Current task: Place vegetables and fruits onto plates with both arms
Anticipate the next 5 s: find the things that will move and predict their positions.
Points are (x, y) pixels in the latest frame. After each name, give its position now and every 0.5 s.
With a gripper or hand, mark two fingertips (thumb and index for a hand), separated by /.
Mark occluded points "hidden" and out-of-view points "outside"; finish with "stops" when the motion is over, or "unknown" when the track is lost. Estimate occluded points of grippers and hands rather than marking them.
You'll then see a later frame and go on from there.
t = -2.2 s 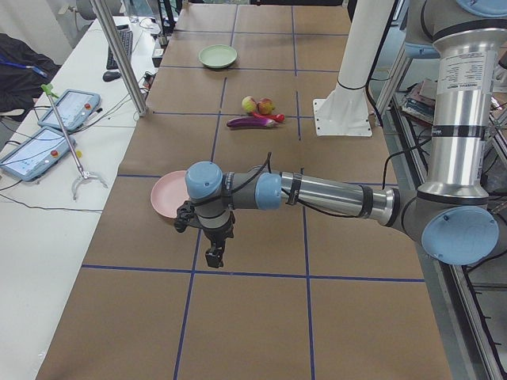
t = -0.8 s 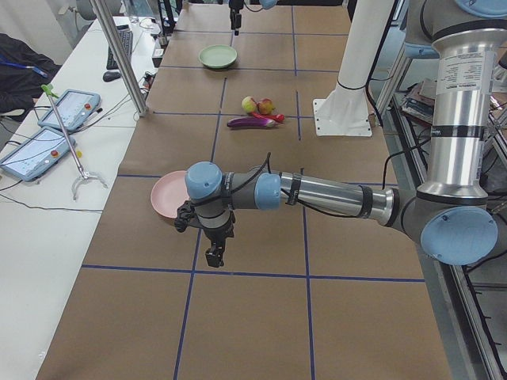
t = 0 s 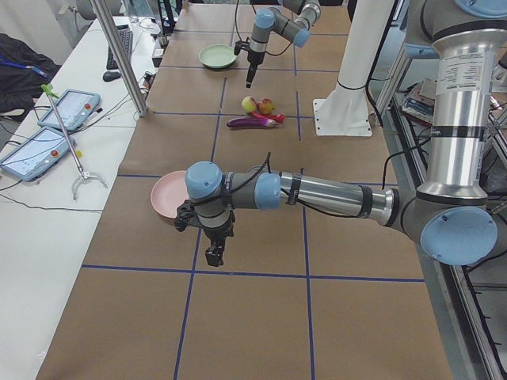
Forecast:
red pomegranate: (265, 106) (265, 106) (265, 107) (262, 100) (255, 86) (233, 56) (227, 51) stops
robot's right gripper: (249, 90)/(252, 81) (257, 104)/(260, 93) (263, 111)/(265, 99) (265, 112)/(266, 103) (257, 92)/(258, 84) (232, 58)/(232, 51) (224, 50)/(222, 44) (225, 54)/(223, 47) (221, 53)/(220, 46) (226, 72)/(228, 64) (248, 100)/(249, 89)

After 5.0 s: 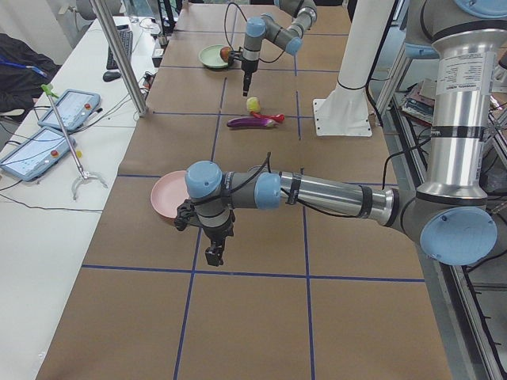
yellow-green peach: (253, 104) (253, 104) (253, 104) (247, 98) (224, 72) (216, 55) (213, 48) stops
robot's left gripper: (220, 263)/(230, 237) (220, 263)/(230, 237) (220, 263)/(230, 237) (220, 263)/(230, 237) (219, 262)/(229, 236) (218, 260)/(228, 234) (218, 260)/(228, 234) (217, 256)/(228, 231) (206, 240)/(220, 217) (198, 206)/(210, 185) (222, 159)/(229, 141)
robot's right gripper: (246, 98)/(247, 88) (256, 108)/(256, 96) (254, 111)/(255, 99) (250, 107)/(251, 98) (225, 77)/(226, 68) (216, 50)/(215, 43) (215, 51)/(213, 44) (214, 46)/(212, 38) (217, 25)/(217, 18) (238, 10)/(238, 4) (248, 8)/(248, 2)

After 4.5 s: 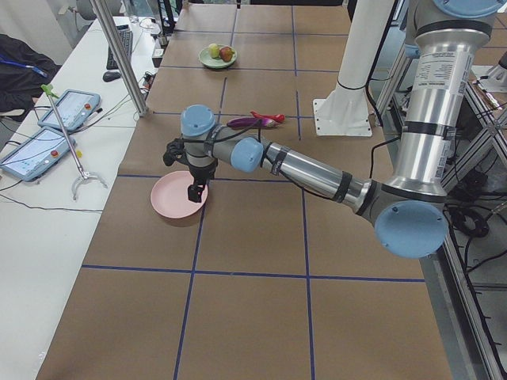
purple eggplant: (251, 123) (251, 123) (251, 123) (251, 123) (251, 123) (242, 128) (214, 143) (192, 166) (182, 191) stops
person's hand: outside outside outside outside outside outside outside (81, 39)/(84, 36) (91, 33)/(98, 32) (108, 33)/(117, 31) (118, 33)/(129, 31)
robot's left gripper: (199, 201)/(211, 180) (224, 156)/(231, 139) (244, 132)/(247, 119) (244, 125)/(243, 113) (241, 127)/(238, 117) (240, 127)/(239, 122) (211, 134)/(210, 129) (173, 171)/(175, 165) (168, 191)/(173, 180) (182, 162)/(188, 146) (239, 130)/(241, 116)

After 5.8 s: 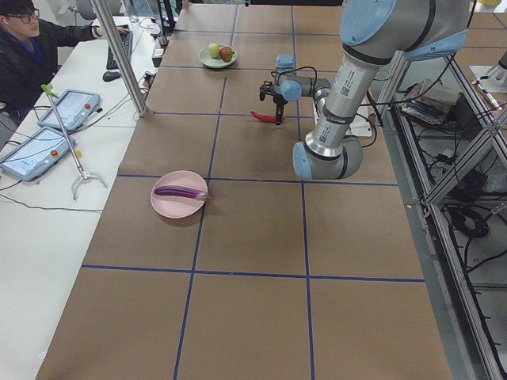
red chili pepper: (269, 117) (245, 121) (214, 134) (180, 158) (175, 171) (170, 184) (166, 195) stops
robot's left gripper: (278, 126)/(279, 116) (269, 123)/(270, 119) (226, 135)/(226, 131) (188, 174)/(190, 169) (180, 192)/(183, 184) (171, 199)/(179, 183) (173, 222)/(184, 201) (192, 247)/(201, 222) (224, 254)/(230, 227) (228, 257)/(234, 230) (228, 257)/(235, 230)

